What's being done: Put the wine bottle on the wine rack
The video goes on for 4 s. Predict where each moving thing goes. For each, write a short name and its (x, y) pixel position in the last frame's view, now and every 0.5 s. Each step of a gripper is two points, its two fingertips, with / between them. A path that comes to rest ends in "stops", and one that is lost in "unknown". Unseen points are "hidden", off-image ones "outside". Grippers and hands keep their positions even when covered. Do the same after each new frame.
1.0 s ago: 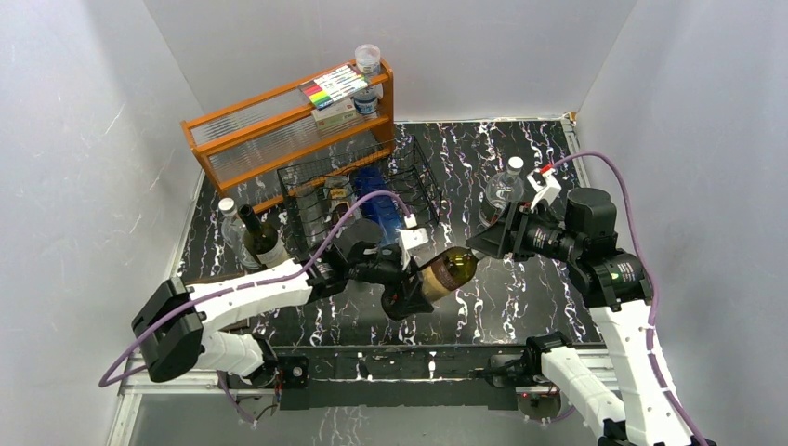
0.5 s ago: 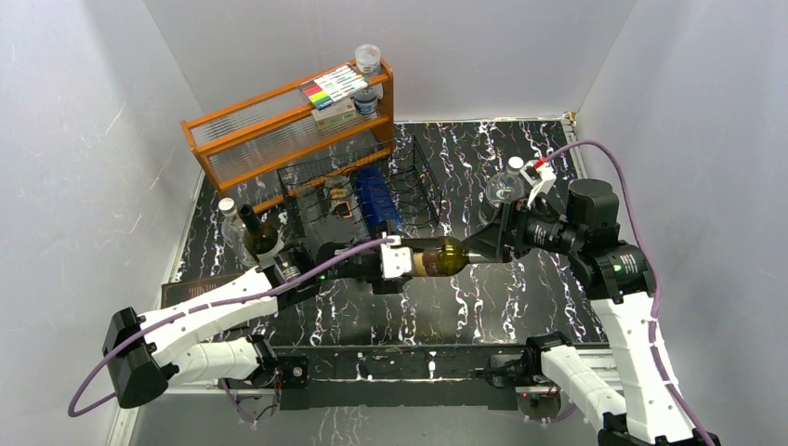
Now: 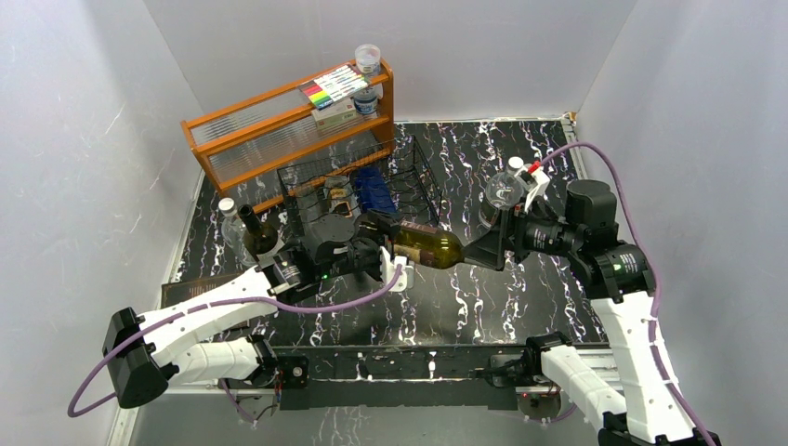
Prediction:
green wine bottle: (421, 243) (422, 243) (423, 244) (422, 246) (425, 241) (440, 223) (443, 229) (444, 247) (440, 241)
robot's left gripper: (404, 218)/(404, 252) (409, 216)/(406, 249) (414, 216)/(408, 248) (408, 218)/(402, 250) (409, 208)/(407, 246) (404, 192)/(412, 232) (366, 180)/(400, 213) (357, 229)/(387, 255) (365, 242)/(388, 275)
robot's right gripper: (462, 249)/(479, 240) (456, 260)/(471, 253) (446, 272)/(458, 265) (444, 279)/(451, 275) (449, 274)/(456, 270) (462, 261)/(473, 257) (463, 273)/(473, 270) (462, 283)/(473, 281) (454, 273)/(464, 272)

